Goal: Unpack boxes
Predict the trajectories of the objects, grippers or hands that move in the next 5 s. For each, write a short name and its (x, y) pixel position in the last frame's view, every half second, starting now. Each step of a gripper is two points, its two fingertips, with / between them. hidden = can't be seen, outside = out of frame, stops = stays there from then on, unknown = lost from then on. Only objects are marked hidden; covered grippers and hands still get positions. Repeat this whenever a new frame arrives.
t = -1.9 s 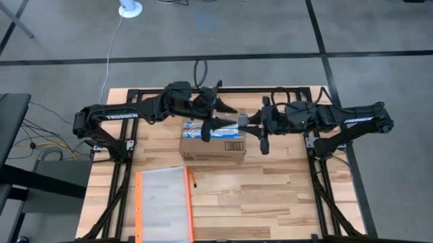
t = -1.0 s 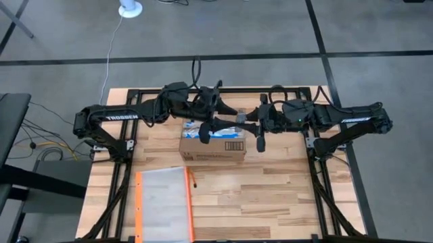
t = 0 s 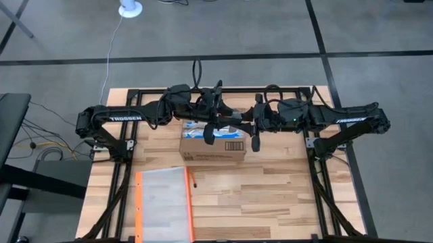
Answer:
silver utility knife: (235, 122) (232, 107) (220, 87) (226, 97) (227, 100) (228, 103) (228, 104) (232, 103) (238, 103) (240, 102) (242, 102)
left gripper: (242, 122)/(242, 116) (237, 107)/(237, 102) (222, 84)/(223, 77) (225, 93)/(225, 87) (227, 96)/(226, 90) (228, 100)/(228, 94) (229, 101)/(229, 95) (230, 101)/(230, 95) (231, 102)/(232, 95) stops
right gripper: (230, 125)/(233, 119) (238, 124)/(240, 113) (242, 124)/(245, 112) (230, 120)/(234, 110) (227, 116)/(231, 107) (222, 115)/(228, 106) (221, 116)/(227, 106) (227, 113)/(233, 104) (235, 110)/(241, 101) stops

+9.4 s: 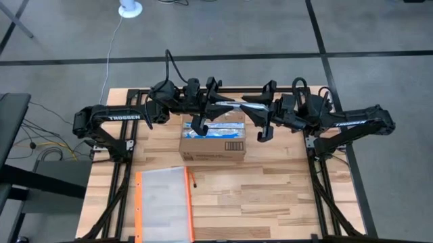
silver utility knife: (242, 105) (238, 106) (242, 111) (221, 112) (209, 116) (200, 118) stops
left gripper: (234, 107)/(235, 101) (235, 109)/(237, 101) (221, 123)/(221, 113) (197, 134)/(197, 124) (191, 132)/(192, 121) (187, 130)/(189, 120) stops
right gripper: (240, 105)/(242, 97) (237, 107)/(239, 101) (238, 113)/(240, 107) (220, 111)/(222, 106) (207, 115)/(209, 109) (197, 117)/(200, 112) stops

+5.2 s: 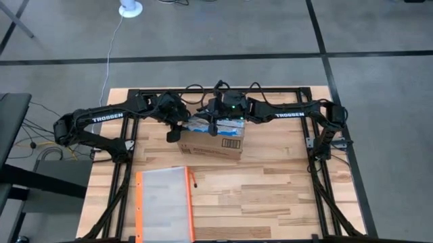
silver utility knife: (197, 117) (197, 117) (197, 117) (197, 119) (196, 121) (197, 122) (198, 124) (212, 122) (229, 116) (235, 114) (241, 111)
left gripper: (187, 130)/(189, 119) (189, 121)/(191, 111) (187, 122)/(191, 111) (187, 124)/(191, 114) (187, 127)/(191, 118) (187, 128)/(191, 119) stops
right gripper: (194, 115)/(197, 111) (194, 115)/(197, 111) (194, 115)/(197, 111) (193, 117)/(196, 112) (192, 118)/(194, 114) (192, 119)/(195, 115) (194, 122)/(196, 117) (205, 123)/(207, 117) (222, 116)/(223, 111) (229, 116)/(230, 110) (235, 113)/(236, 107)

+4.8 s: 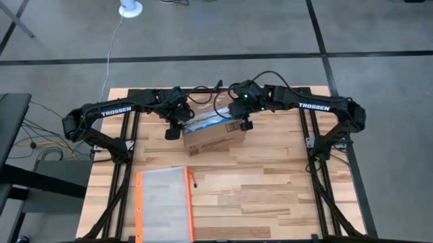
silver utility knife: (239, 113) (244, 108) (250, 102) (256, 106) (261, 112) (272, 140) (267, 154) (262, 161) (258, 169) (254, 172) (256, 177)
left gripper: (185, 129)/(187, 119) (184, 130)/(187, 120) (184, 130)/(187, 121) (185, 126)/(188, 117) (186, 122)/(189, 112) (196, 125)/(198, 115) (201, 132)/(201, 122) (201, 139)/(201, 129) (199, 146)/(201, 136) (199, 147)/(201, 137) (206, 148)/(208, 138)
right gripper: (233, 115)/(234, 110) (238, 109)/(239, 103) (243, 102)/(245, 97) (249, 105)/(250, 100) (255, 112)/(257, 106) (266, 145)/(265, 139) (260, 157)/(259, 153) (258, 163)/(255, 158) (257, 169)/(253, 164) (255, 169)/(250, 165) (259, 156)/(255, 150)

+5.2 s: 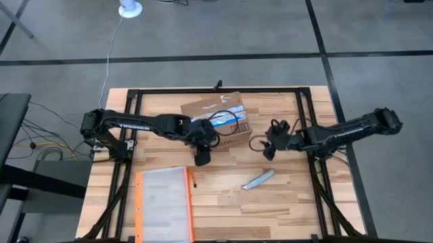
silver utility knife: (258, 180) (258, 180) (258, 180) (258, 180) (258, 179) (254, 160) (243, 124) (235, 113) (234, 116) (232, 119) (231, 122)
left gripper: (211, 149)/(212, 140) (206, 143)/(207, 135) (201, 138)/(202, 129) (200, 136)/(201, 128) (201, 137)/(201, 128) (210, 136)/(210, 127) (226, 128)/(225, 119) (233, 124)/(232, 114) (235, 128)/(235, 119) (237, 132)/(238, 123) (237, 135)/(239, 126)
right gripper: (262, 147)/(260, 140) (257, 153)/(256, 144) (251, 159)/(252, 148) (259, 170)/(257, 160) (268, 181)/(263, 172) (260, 164)/(259, 158) (246, 132)/(249, 125) (237, 123)/(241, 115) (237, 129)/(241, 120) (237, 134)/(240, 125) (237, 138)/(239, 128)

